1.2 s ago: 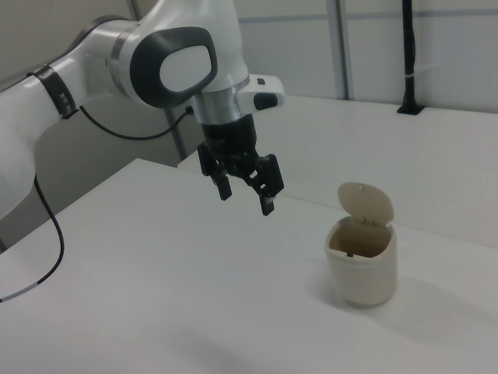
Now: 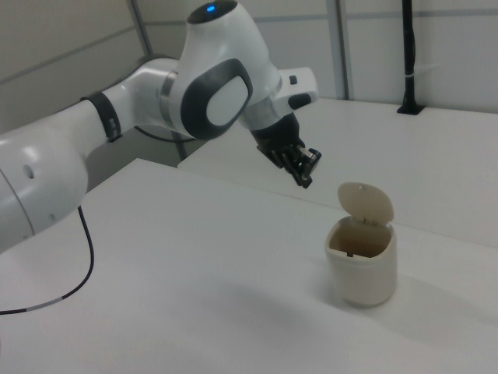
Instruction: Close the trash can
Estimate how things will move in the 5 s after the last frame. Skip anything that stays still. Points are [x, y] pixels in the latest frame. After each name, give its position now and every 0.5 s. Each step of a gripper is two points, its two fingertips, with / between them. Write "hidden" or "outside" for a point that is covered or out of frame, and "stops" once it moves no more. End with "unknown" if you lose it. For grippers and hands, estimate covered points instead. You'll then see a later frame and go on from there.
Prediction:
beige trash can lid: [366, 203] [366, 203] [366, 203] [365, 206] [363, 211] [361, 223] [360, 235] stops
gripper: [309, 184]/[304, 183] [337, 162]/[337, 162] [358, 163]/[357, 163] [366, 171]/[366, 171] [373, 203]/[373, 203] [353, 229]/[352, 229] [353, 244]/[353, 243] [353, 245]/[353, 245] [350, 207]/[347, 205] [333, 183]/[312, 172] [278, 224]/[239, 212]

